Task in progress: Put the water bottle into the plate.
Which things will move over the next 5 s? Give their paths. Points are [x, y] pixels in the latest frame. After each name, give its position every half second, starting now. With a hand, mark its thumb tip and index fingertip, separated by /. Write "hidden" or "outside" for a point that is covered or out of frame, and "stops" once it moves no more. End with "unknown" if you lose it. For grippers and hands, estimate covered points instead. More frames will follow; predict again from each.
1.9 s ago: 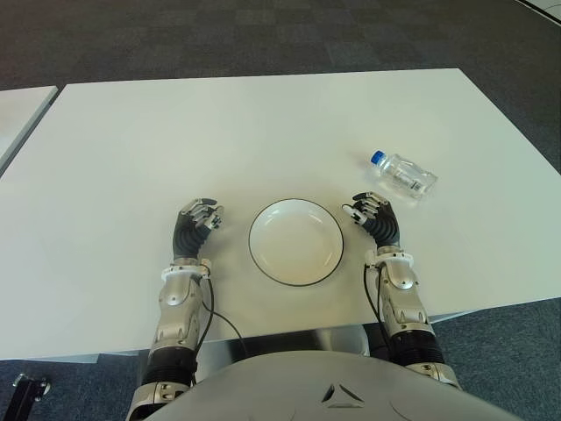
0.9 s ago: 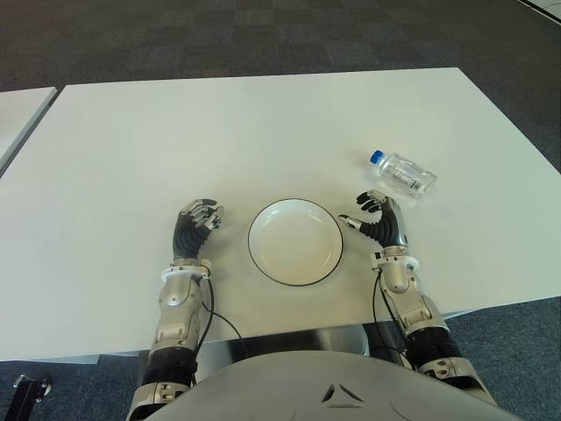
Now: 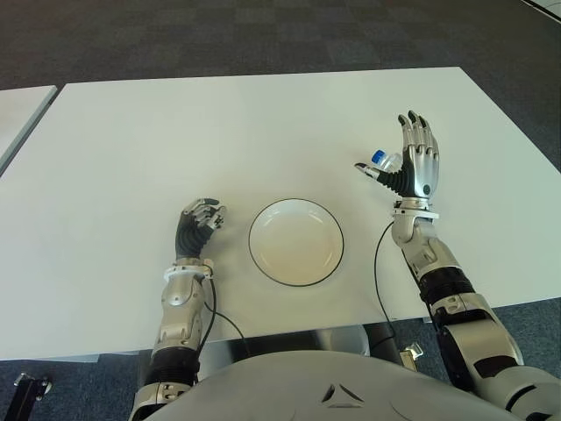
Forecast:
clear water bottle with blue cap: [406, 175] [406, 175] [406, 175] [405, 174] [402, 174] [396, 176] stops
right robot hand: [356, 165]/[401, 116] [369, 150]/[416, 109] [375, 144]/[416, 115] [376, 156]/[412, 133] [373, 174]/[403, 150] [368, 184]/[396, 157] [366, 190]/[392, 162] [366, 191]/[394, 162] [366, 189]/[395, 160] [366, 188]/[397, 159] [366, 184]/[400, 158]

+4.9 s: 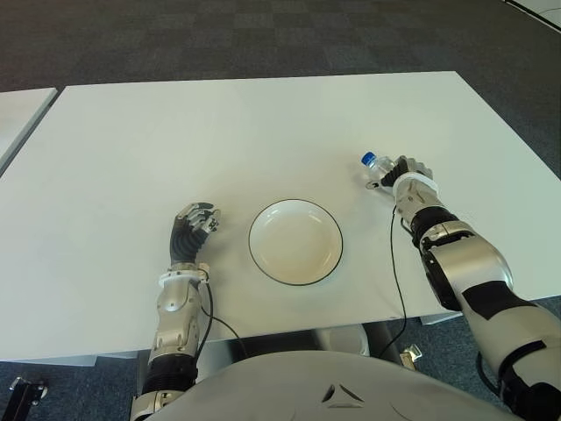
clear water bottle with blue cap: [393, 178] [391, 170] [381, 160] [368, 152] [353, 147] [335, 158] [312, 187] [298, 216] [296, 225] stops
right robot hand: [366, 186]/[399, 159] [366, 176]/[402, 154] [356, 166]/[390, 143] [343, 161]/[376, 133] [326, 161]/[360, 124] [311, 181]/[331, 132] [297, 216]/[300, 164] [291, 246]/[284, 197] [293, 255]/[282, 207] [295, 257]/[281, 210] [292, 257]/[276, 210]

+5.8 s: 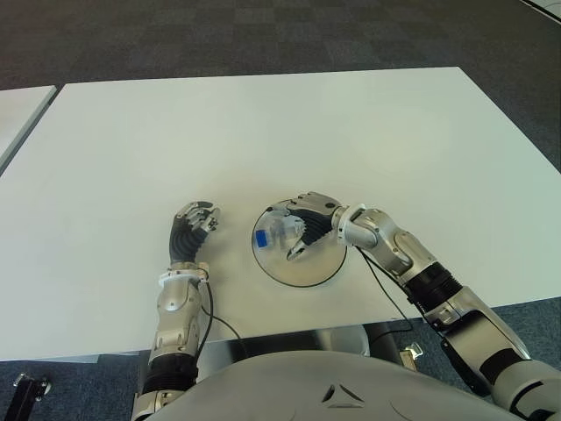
right robot hand: [288, 258]/[267, 210] [277, 246]/[266, 206] [273, 239]/[267, 201] [273, 228]/[270, 184] [278, 222]/[282, 168] [282, 216]/[293, 153] [293, 212]/[323, 137] [340, 173]/[415, 119] [362, 174]/[394, 156] [366, 177]/[386, 168] [371, 180]/[378, 180]

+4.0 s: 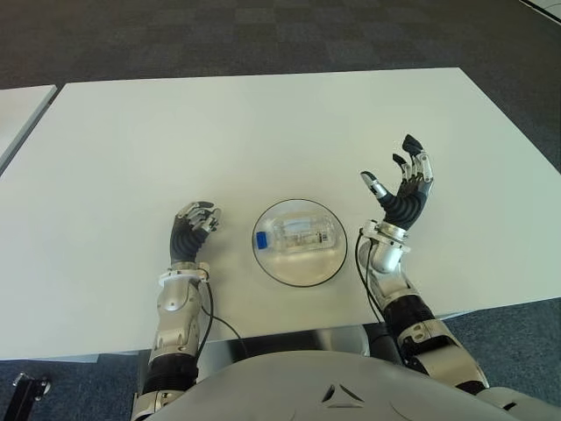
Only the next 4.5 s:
right robot hand: [362, 174]/[394, 156] [366, 177]/[386, 168] [371, 180]/[378, 180] [375, 183]/[371, 191] [371, 191]/[366, 201] [366, 195]/[363, 207] [363, 198]/[361, 211] [359, 201]/[359, 214] stops

